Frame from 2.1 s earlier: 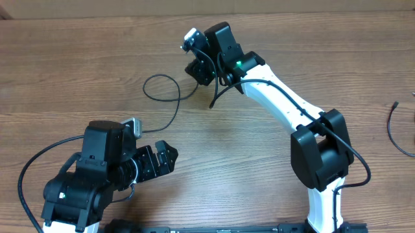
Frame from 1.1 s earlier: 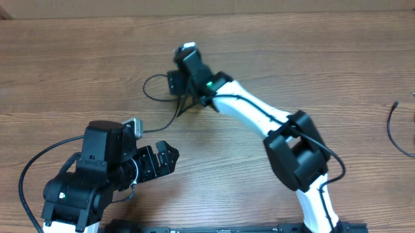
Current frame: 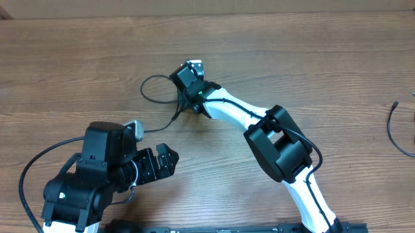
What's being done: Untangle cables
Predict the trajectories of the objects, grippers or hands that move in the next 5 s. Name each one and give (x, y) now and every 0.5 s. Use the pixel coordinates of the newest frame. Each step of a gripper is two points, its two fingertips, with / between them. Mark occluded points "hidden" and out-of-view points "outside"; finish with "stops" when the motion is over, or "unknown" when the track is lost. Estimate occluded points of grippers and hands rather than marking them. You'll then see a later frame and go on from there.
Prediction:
long black cable: (157, 108) (158, 109) (158, 109) (158, 109) (158, 109) (158, 109) (159, 108) (161, 105) (163, 102) (160, 103) (158, 101)
robot's left gripper: (145, 166)/(176, 157) (144, 166)/(176, 157) (145, 160)/(176, 151) (145, 160)/(176, 151) (145, 160)/(176, 151) (146, 156)/(177, 147) (146, 156)/(177, 148) (144, 155)/(176, 147) (138, 118)/(171, 115) (161, 107)/(185, 109) (159, 106)/(187, 110)
robot's right gripper: (192, 90)/(192, 90) (207, 75)/(207, 75) (205, 66)/(225, 63) (186, 73)/(206, 64) (182, 73)/(200, 60) (186, 70)/(192, 65) (193, 65)/(193, 65) (208, 36)/(208, 36) (200, 39)/(200, 39) (184, 43)/(184, 43) (179, 47)/(179, 47)

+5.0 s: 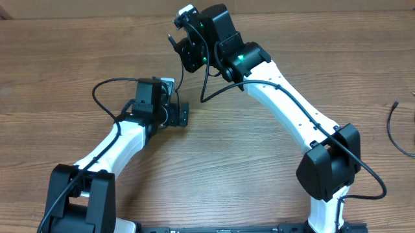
long black cable: (158, 102) (159, 102) (156, 112) (154, 118) stops
robot's left gripper: (159, 106)/(187, 110) (155, 99)/(184, 106) (152, 87)/(182, 99) (167, 93)/(167, 94) (155, 113)/(174, 115) (154, 135)/(177, 130) (166, 131)/(186, 124) (152, 139)/(172, 129) (150, 137)/(161, 121) (169, 136)/(174, 122) (166, 134)/(169, 119)
robot's right gripper: (178, 47)/(178, 47) (192, 40)/(192, 40) (181, 49)/(181, 49) (177, 47)/(177, 47) (186, 48)/(214, 34) (200, 51)/(230, 38) (260, 15)/(303, 1) (261, 16)/(303, 3) (255, 20)/(295, 5) (253, 22)/(292, 6) (252, 22)/(292, 6)

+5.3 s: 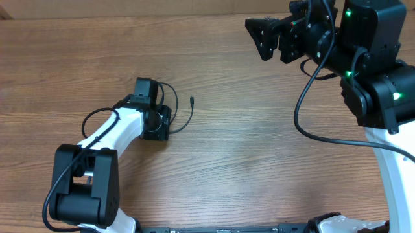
long black cable: (154, 118) (154, 118) (154, 117) (156, 100) (155, 98) (155, 97) (157, 98) (158, 100) (157, 102) (154, 106) (154, 107)
robot's left gripper: (165, 133)/(167, 119) (155, 130)/(153, 118) (156, 128)/(154, 118) (169, 89)/(169, 89) (180, 49)/(180, 49) (186, 68)/(186, 68) (197, 66)/(197, 66) (201, 63)/(201, 63) (199, 66)/(202, 64) (196, 67)/(201, 65) (176, 76)/(180, 74)
robot's right gripper: (249, 24)/(288, 8) (249, 25)/(287, 9) (248, 26)/(285, 9) (246, 25)/(283, 10) (243, 43)/(277, 26) (228, 85)/(242, 58) (209, 90)/(214, 65) (190, 90)/(190, 90) (201, 80)/(201, 80) (217, 71)/(220, 66) (211, 74)/(229, 56)

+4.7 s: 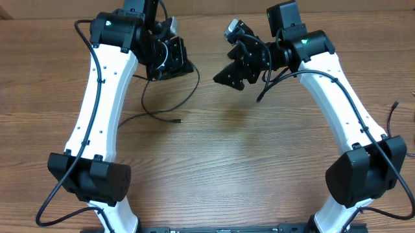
long black cable: (154, 107) (154, 107) (154, 107) (154, 107) (154, 107) (155, 105) (159, 97) (163, 87) (160, 82) (162, 85) (161, 89)
robot's left gripper: (187, 71)/(192, 70) (162, 80)/(167, 78) (142, 92)/(150, 89) (153, 122)/(161, 119) (147, 132)/(159, 127) (143, 115)/(146, 110) (162, 103)/(162, 102) (175, 87)/(175, 87) (169, 24)/(169, 24) (168, 2)/(169, 1) (162, 22)/(164, 21)
robot's right gripper: (216, 79)/(229, 57) (207, 71)/(226, 59) (185, 80)/(210, 72) (220, 58)/(248, 57) (246, 40)/(275, 40) (232, 49)/(261, 47) (227, 52)/(256, 47) (228, 52)/(256, 47) (227, 46)/(256, 40) (209, 56)/(226, 34) (211, 51)/(231, 29)

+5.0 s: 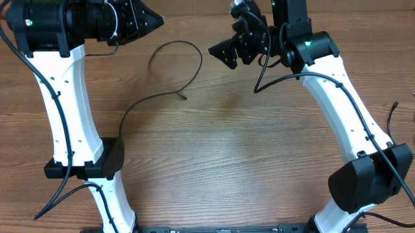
long black cable: (161, 89) (161, 91) (161, 91) (161, 91) (161, 91) (161, 91) (161, 91) (161, 91) (164, 86) (201, 85) (247, 86)
robot's left gripper: (161, 23)/(163, 21) (164, 29)/(169, 27) (161, 26)/(166, 23) (160, 28)/(166, 23) (160, 30)/(167, 24) (161, 30)/(170, 23) (161, 31)/(171, 23) (163, 31)/(174, 23) (165, 32)/(176, 23) (171, 33)/(184, 25) (191, 39)/(206, 35)
robot's right gripper: (212, 50)/(233, 29) (210, 57)/(232, 40) (195, 104)/(204, 80) (186, 115)/(184, 87) (169, 100)/(173, 76) (172, 105)/(176, 84) (173, 108)/(177, 87) (176, 100)/(176, 100) (194, 83)/(194, 83) (268, 50)/(268, 50) (367, 23)/(368, 23)

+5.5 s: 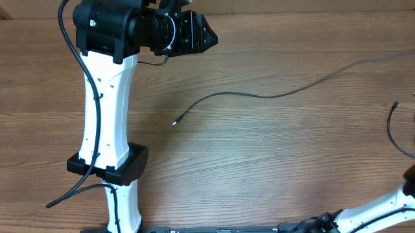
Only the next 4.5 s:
long black cable: (292, 87) (299, 89) (303, 91) (303, 91) (303, 91) (303, 91) (303, 91) (303, 91) (303, 91) (302, 87)
robot's left gripper: (200, 43)/(217, 40) (202, 43)/(218, 40) (202, 42)/(215, 42) (134, 79)/(156, 90) (119, 110)/(139, 116) (81, 153)/(105, 153) (86, 152)/(107, 145) stops
robot's right gripper: outside outside (375, 10)/(375, 7) (251, 49)/(278, 50) (210, 62)/(238, 78) (167, 90)/(190, 100) (176, 106)/(192, 119) (181, 111)/(195, 124) (181, 117)/(188, 123) (192, 108)/(192, 108)

